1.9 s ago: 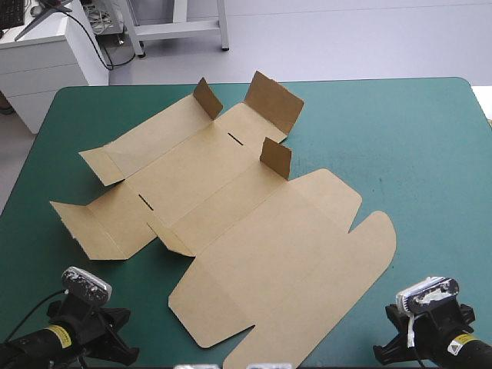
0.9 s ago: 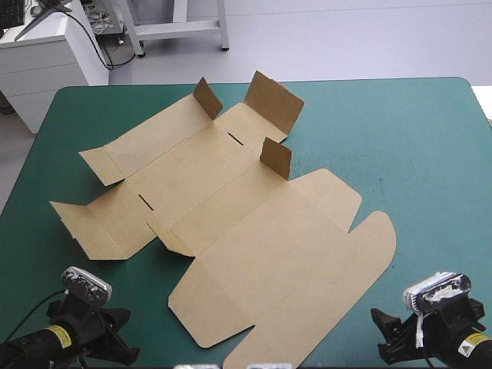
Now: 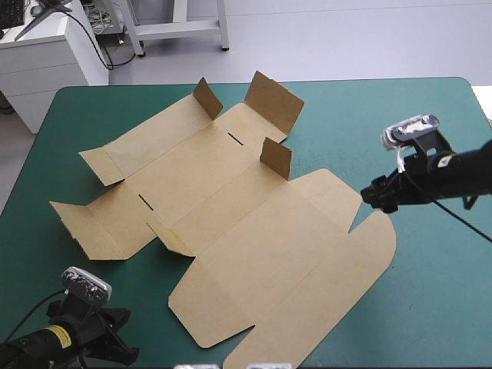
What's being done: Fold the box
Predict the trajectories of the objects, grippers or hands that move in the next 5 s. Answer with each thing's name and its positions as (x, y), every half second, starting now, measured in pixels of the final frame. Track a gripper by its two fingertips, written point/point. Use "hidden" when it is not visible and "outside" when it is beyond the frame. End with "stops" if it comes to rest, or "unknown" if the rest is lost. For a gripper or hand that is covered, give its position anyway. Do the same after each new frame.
brown cardboard box: (235, 220) (235, 220) (235, 220) (235, 219) (236, 215) (237, 211) (240, 220) (245, 233) (248, 241) stops
left gripper: (129, 311)/(138, 350) (129, 311)/(138, 350) (129, 311)/(138, 350) (129, 310)/(138, 349) (130, 309)/(138, 349) (130, 309)/(138, 348) (132, 305)/(139, 345) (134, 299)/(140, 342) stops
right gripper: (361, 192)/(364, 198) (321, 168)/(321, 176) (288, 151)/(287, 161) (274, 149)/(276, 160) (274, 152)/(275, 161) (274, 155)/(275, 161) (265, 158)/(265, 163) (251, 160)/(251, 164) (249, 149)/(249, 157) (262, 126)/(261, 136) (296, 106)/(295, 112)

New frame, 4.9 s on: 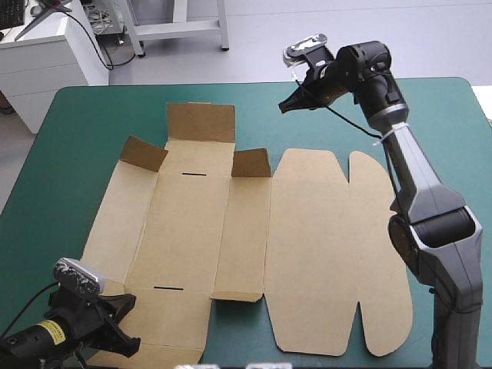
left gripper: (135, 297)/(140, 340) (135, 297)/(140, 340) (136, 292)/(140, 334) (136, 286)/(141, 329) (136, 281)/(141, 323) (148, 232)/(157, 256) (119, 199)/(128, 201) (45, 200)/(59, 184) (37, 224)/(71, 200) (84, 243)/(114, 226) (99, 241)/(120, 230)
right gripper: (281, 103)/(281, 108) (334, 115)/(335, 120) (355, 181)/(357, 187) (375, 248)/(377, 256) (396, 315)/(398, 325) (398, 323)/(401, 333) (398, 325)/(401, 334) stops

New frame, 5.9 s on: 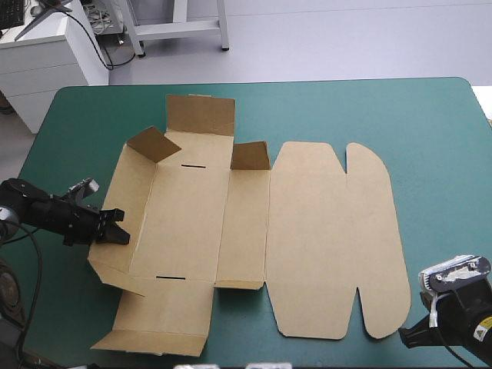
brown cardboard box: (247, 228) (246, 207) (250, 202) (259, 222) (268, 237) (279, 243) (275, 248) stops
left gripper: (125, 239)/(129, 238) (136, 192)/(140, 191) (155, 172)/(158, 173) (186, 180)/(187, 184) (209, 188)/(210, 193) (227, 193)/(227, 199) (221, 209)/(221, 215) (218, 217)/(218, 222) stops
right gripper: (399, 328)/(402, 337) (402, 328)/(406, 337) (404, 328)/(407, 337) (403, 326)/(405, 335) (402, 324)/(404, 333) (402, 323)/(404, 333) (402, 323)/(404, 333) (404, 313)/(406, 325) (419, 230)/(418, 263) (392, 179)/(391, 201) (364, 128)/(365, 139)

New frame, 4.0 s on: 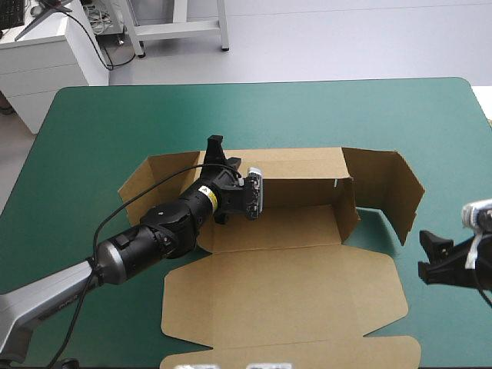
brown cardboard box: (276, 251) (276, 252) (276, 252) (275, 252) (273, 253) (270, 254) (270, 254) (270, 254) (270, 254) (281, 252) (295, 251)
left gripper: (221, 218)/(220, 224) (220, 219)/(220, 224) (220, 220)/(219, 225) (220, 220)/(219, 225) (220, 220)/(219, 225) (220, 220)/(219, 225) (220, 220)/(219, 225) (220, 220)/(219, 225) (220, 220)/(219, 225) (245, 198)/(238, 235) (278, 168)/(264, 248)
right gripper: (421, 232)/(419, 265) (393, 181)/(392, 203) (366, 130)/(366, 141) (355, 123)/(356, 130) (358, 150)/(360, 156) (355, 179)/(356, 185) (350, 201)/(351, 208) (338, 213)/(340, 219) (326, 207)/(330, 223) (330, 200)/(334, 214) (339, 195)/(341, 201)

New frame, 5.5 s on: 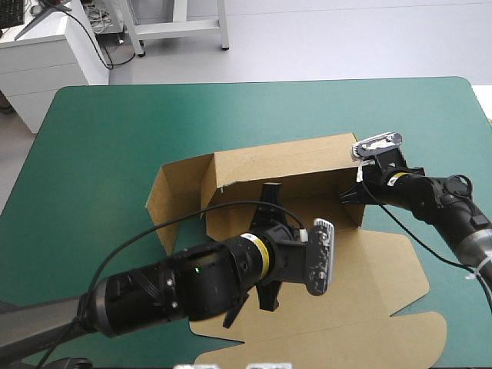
brown cardboard box: (295, 251) (295, 251) (295, 251) (293, 252) (286, 253) (282, 247) (280, 239) (279, 229) (279, 229) (279, 229) (283, 234)
left gripper: (274, 185)/(269, 308) (172, 131)/(188, 173) (137, 170)/(155, 202) (114, 200)/(135, 227) (113, 207)/(133, 235) stops
right gripper: (340, 194)/(341, 200) (340, 194)/(341, 200) (339, 194)/(341, 200) (339, 193)/(340, 199) (338, 190)/(339, 195) (327, 179)/(329, 184) (313, 165)/(315, 170) (321, 142)/(323, 148) (330, 125)/(332, 132) (313, 134)/(315, 140) (307, 139)/(309, 145)

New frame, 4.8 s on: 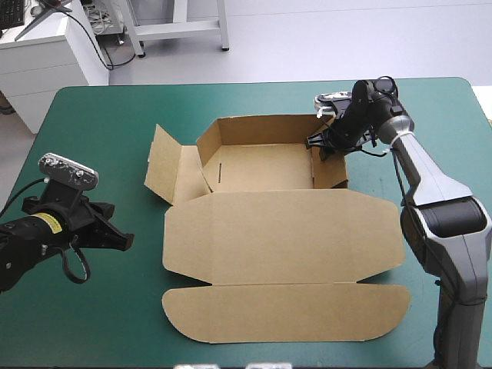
brown cardboard box: (279, 229) (290, 239) (310, 214) (339, 195) (342, 195) (329, 196) (312, 200) (302, 204) (304, 207) (307, 211) (294, 209)
left gripper: (114, 205)/(133, 236) (115, 205)/(134, 236) (115, 205)/(134, 236) (114, 205)/(133, 234) (106, 199)/(129, 221) (121, 193)/(128, 208) (131, 186)/(133, 196) (141, 178)/(144, 186) (157, 171)/(160, 178) (172, 164)/(176, 170) (183, 160)/(187, 166)
right gripper: (307, 139)/(308, 145) (310, 138)/(311, 143) (341, 111)/(343, 118) (399, 107)/(400, 115) (418, 114)/(419, 123) (416, 114)/(416, 124) (402, 118)/(403, 127) (385, 120)/(386, 129) (365, 117)/(366, 126) (345, 115)/(347, 123) (322, 111)/(323, 119)

